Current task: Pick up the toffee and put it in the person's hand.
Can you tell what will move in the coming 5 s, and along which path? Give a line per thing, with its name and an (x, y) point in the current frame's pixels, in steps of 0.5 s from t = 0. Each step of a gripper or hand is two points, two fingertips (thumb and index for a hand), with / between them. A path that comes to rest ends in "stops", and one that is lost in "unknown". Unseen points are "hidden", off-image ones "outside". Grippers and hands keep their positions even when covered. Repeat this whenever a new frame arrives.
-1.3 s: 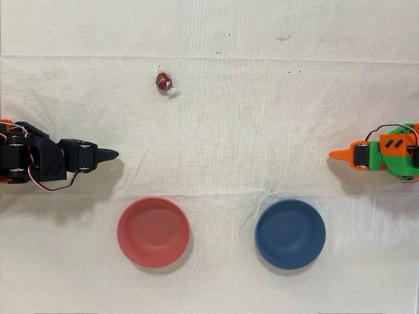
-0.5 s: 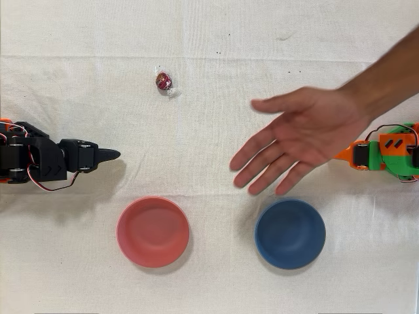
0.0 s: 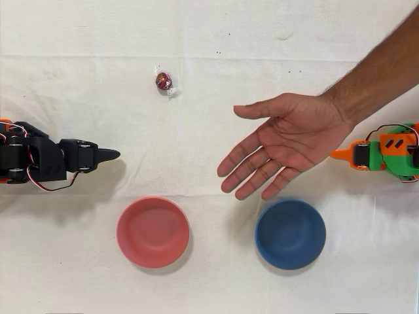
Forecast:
person's hand: (235, 109)/(219, 173) (229, 106)/(212, 167) (224, 103)/(205, 160) (220, 100)/(200, 155) (221, 100)/(202, 156) (223, 99)/(204, 157) (224, 100)/(205, 158) (224, 101)/(206, 159) (224, 102)/(207, 159) (224, 99)/(205, 156) (222, 98)/(204, 155)
gripper: (116, 153)/(116, 153) (116, 153)/(116, 153) (116, 153)/(116, 153) (117, 153)/(117, 153) (117, 152)/(118, 153) (120, 150)/(122, 151) (140, 136)/(148, 136) (157, 119)/(170, 118) (158, 106)/(172, 104) (164, 90)/(178, 87) (159, 86)/(174, 83)

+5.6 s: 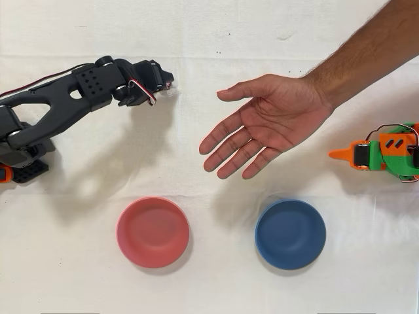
red wrapped toffee: (164, 82) (165, 81) (165, 80) (165, 80) (178, 92) (190, 108) (203, 125) (219, 130) (240, 142) (254, 146) (255, 149)
person's hand: (218, 94)/(201, 152) (218, 94)/(201, 152) (218, 94)/(201, 151) (219, 94)/(202, 151) (224, 100)/(207, 153) (227, 97)/(211, 156) (228, 88)/(215, 159) (228, 88)/(215, 159) (224, 87)/(209, 159) (217, 88)/(202, 161) (215, 90)/(200, 164)
gripper: (155, 84)/(170, 81) (155, 86)/(169, 83) (155, 85)/(167, 83) (161, 81)/(172, 79) (174, 89)/(186, 87) (186, 111)/(198, 110) (200, 125)/(211, 125) (219, 128)/(229, 129) (238, 139)/(248, 142) (254, 146)/(263, 149) (255, 148)/(264, 151)

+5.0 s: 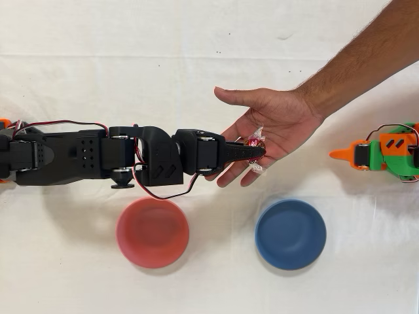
red wrapped toffee: (255, 149) (260, 150) (261, 155) (316, 134) hidden hidden hidden hidden hidden hidden hidden
person's hand: (215, 90)/(200, 164) (215, 90)/(201, 164) (214, 90)/(202, 166) (262, 81)/(257, 156) outside outside outside outside outside outside outside
gripper: (255, 148)/(264, 151) (255, 147)/(265, 150) (256, 147)/(268, 151) (237, 143)/(249, 145) (179, 146)/(189, 147) (140, 148)/(148, 150) (124, 154)/(129, 156) (118, 154)/(120, 154) (116, 153)/(116, 153) stops

